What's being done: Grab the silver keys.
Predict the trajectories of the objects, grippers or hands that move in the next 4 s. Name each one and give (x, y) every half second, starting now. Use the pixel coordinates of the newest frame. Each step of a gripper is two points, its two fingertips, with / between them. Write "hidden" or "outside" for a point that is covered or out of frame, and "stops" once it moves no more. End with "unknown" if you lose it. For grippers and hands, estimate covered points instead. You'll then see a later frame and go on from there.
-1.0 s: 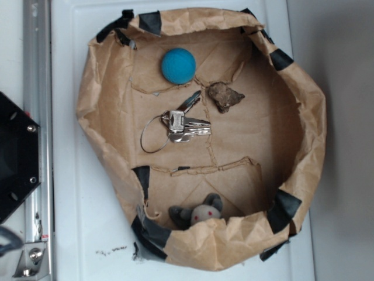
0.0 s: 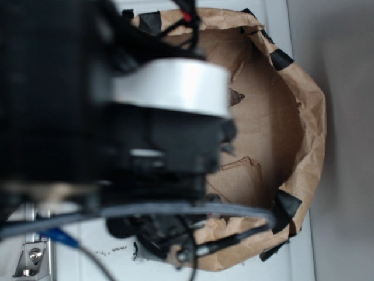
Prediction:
silver keys on a ring: hidden (178, 123) (178, 123) (178, 123) (187, 123) (204, 122) (203, 121) (205, 118) (214, 109)
blue ball: hidden hidden hidden hidden (182, 65) (188, 65) hidden hidden (170, 59)
pink block: hidden hidden hidden hidden (129, 117) (160, 115) (165, 114) hidden hidden
robot's right gripper: (143, 139)/(160, 222) (176, 116)/(204, 169) (169, 105)/(197, 152) (147, 98)/(171, 143) (153, 95)/(174, 138) (178, 109)/(194, 144) (182, 121)/(189, 138) (203, 117)/(210, 130) (223, 105)/(234, 119)

